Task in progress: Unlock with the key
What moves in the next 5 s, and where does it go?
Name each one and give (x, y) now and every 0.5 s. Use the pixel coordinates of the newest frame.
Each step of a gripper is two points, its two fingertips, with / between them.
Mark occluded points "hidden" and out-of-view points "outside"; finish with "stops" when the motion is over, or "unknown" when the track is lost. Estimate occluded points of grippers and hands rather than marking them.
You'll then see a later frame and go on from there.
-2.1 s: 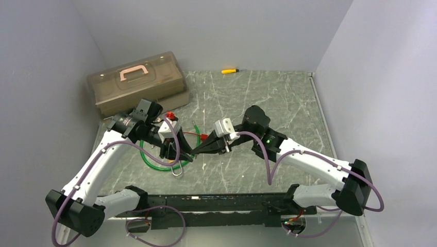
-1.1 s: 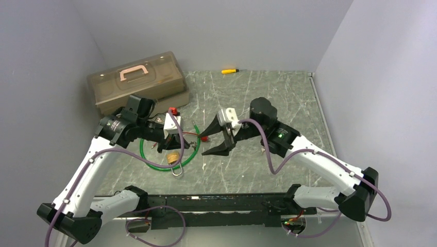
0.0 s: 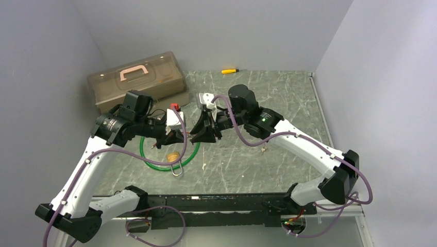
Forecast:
brass padlock: (175, 164) (175, 164) (175, 164) (175, 164) (175, 164) (175, 164) (175, 164) (178, 163) (188, 163) (195, 165) (198, 161)
small silver keys on a ring: (190, 139) (189, 139) (189, 141) (192, 143) (207, 145) (213, 142) (214, 140) (216, 140) (222, 139) (228, 136) (229, 134)
robot's left gripper: (186, 141)/(186, 141) (185, 141)/(185, 141) (184, 141)/(184, 141) (182, 130)/(185, 151) (163, 145)/(176, 156) (166, 151)/(179, 160) (168, 153)/(177, 165) (174, 153)/(176, 161) (193, 150)/(193, 158) (202, 149)/(197, 162) (192, 137)/(194, 156)
robot's right gripper: (191, 141)/(190, 134) (187, 137)/(187, 136) (189, 140)/(189, 138) (192, 142)/(192, 142) (209, 144)/(209, 143) (215, 140)/(215, 140) (216, 138)/(216, 138) (218, 138)/(218, 138) (223, 137)/(223, 137) (231, 132)/(231, 132) (231, 131)/(231, 131)

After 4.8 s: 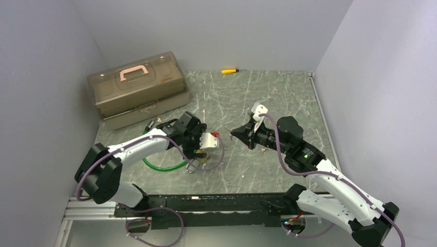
brass padlock: (197, 162) (198, 161) (202, 163) hidden hidden hidden hidden (193, 166) (190, 168) stops
green cable lock: (171, 145) (171, 145) (173, 145) (170, 143) (167, 141) stops
robot's left gripper: (196, 136)/(195, 155) (191, 151)/(193, 166) (197, 153)/(197, 167) (194, 133)/(195, 147) (203, 140)/(201, 156) (215, 159)/(209, 172) (206, 166)/(199, 180) (190, 148)/(189, 164) (191, 148)/(188, 163) (188, 146)/(180, 160) (194, 158)/(181, 169)

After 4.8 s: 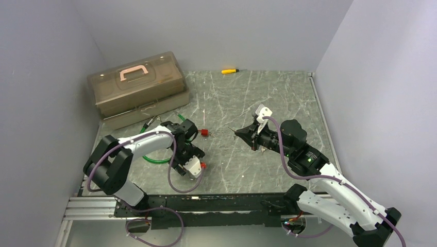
brass padlock: (188, 169) hidden hidden hidden (166, 49) (157, 53) (161, 46) (169, 63) (168, 126) (177, 149) (187, 149)
small silver keys on a ring: (234, 133) (235, 133) (236, 131) (233, 123) (229, 116) (224, 113) (214, 105) (202, 99) (212, 109) (221, 109) (227, 109)
robot's left gripper: (193, 157)/(181, 169) (190, 159)/(181, 166) (199, 152)/(193, 161) (177, 92)/(182, 95) (172, 64)/(172, 66) (159, 66)/(156, 78) (164, 46)/(167, 46) (170, 73)/(174, 65) (171, 125)/(176, 118) (173, 158)/(182, 152) (184, 154)/(193, 149)
robot's right gripper: (236, 131)/(236, 131) (236, 131)/(236, 131) (238, 130)/(239, 129) (247, 117)/(248, 117) (230, 113)/(231, 112) (226, 108)/(226, 107) (220, 105)/(220, 104) (202, 91)/(202, 91) (211, 107)/(211, 107) (222, 107)/(223, 106) (230, 106)/(230, 106)

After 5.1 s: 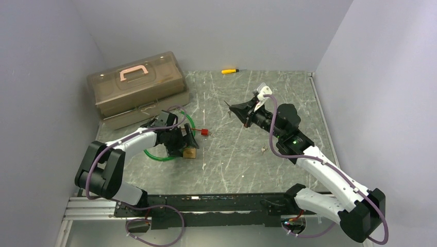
small silver keys on a ring: (229, 108) (230, 108) (233, 108) (236, 106) (239, 106) (241, 106) (243, 106) (245, 106) (245, 107) stops
robot's left gripper: (182, 155)/(198, 147) (186, 138)/(200, 143) (187, 131)/(177, 148) (196, 147)/(181, 160) (200, 148)/(184, 158) (198, 148)/(182, 158) (209, 147)/(193, 157) (213, 148)/(195, 156) (210, 146)/(196, 151) (208, 148)/(197, 152) (215, 132)/(206, 140)
robot's right gripper: (230, 106)/(231, 106) (232, 106)/(232, 106) (235, 106)/(235, 106) (238, 104)/(239, 104) (242, 104)/(242, 103) (244, 104)/(244, 104) (246, 104)/(247, 103) (248, 104)/(248, 103) (248, 105)/(248, 105) stops

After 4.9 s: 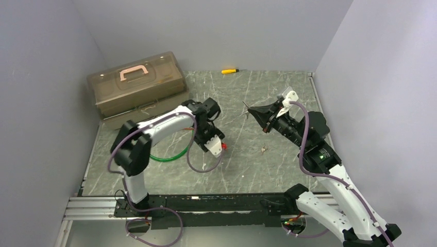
brass padlock: hidden (186, 101) (187, 103) (193, 106) stops
small silver keys on a ring: (247, 109) (233, 112) (221, 121) (215, 124) (216, 122) (216, 121) stops
robot's left gripper: (214, 138)/(205, 145) (192, 98)/(186, 108) (190, 107)/(187, 117) (197, 101)/(195, 111) (201, 103)/(198, 113) (200, 104)/(197, 114) (199, 99)/(195, 109) (201, 101)/(197, 109) stops
robot's right gripper: (249, 108)/(249, 108) (235, 109)/(236, 109) (219, 121)/(220, 120) (216, 121)/(217, 121) (218, 119)/(218, 119) (219, 118)/(219, 118) (219, 116)/(219, 116) (219, 116)/(219, 115) (219, 116)/(219, 115) (216, 116)/(216, 116) (215, 116)/(216, 116)

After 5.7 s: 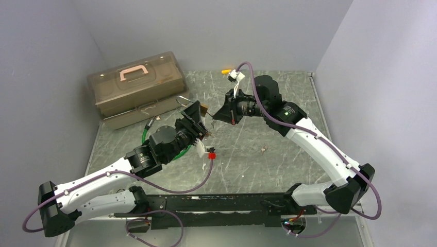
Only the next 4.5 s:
brass padlock: (193, 106) (193, 108) (194, 109) (194, 110) (195, 111) (197, 113) (200, 115) (200, 116) (198, 114) (202, 132)
small silver keys on a ring: (212, 119) (211, 121) (213, 121) (212, 122) (211, 123) (211, 123) (211, 127) (210, 126) (210, 122) (219, 137)
robot's left gripper: (199, 103)/(195, 110) (198, 105)/(195, 112) (199, 107)/(196, 114) (198, 107)/(196, 115) (201, 109)/(199, 118) (201, 109)/(199, 118) (206, 114)/(204, 122) (205, 113)/(203, 121) (206, 103)/(203, 124) (188, 111)/(188, 137)
robot's right gripper: (213, 117)/(213, 117) (211, 118)/(212, 118) (212, 118)/(212, 118) (212, 118)/(212, 118) (211, 120)/(211, 120) (209, 120)/(210, 119) (210, 120)/(216, 111) (207, 123)/(210, 117) (207, 117)/(208, 116) (211, 132)/(211, 130)

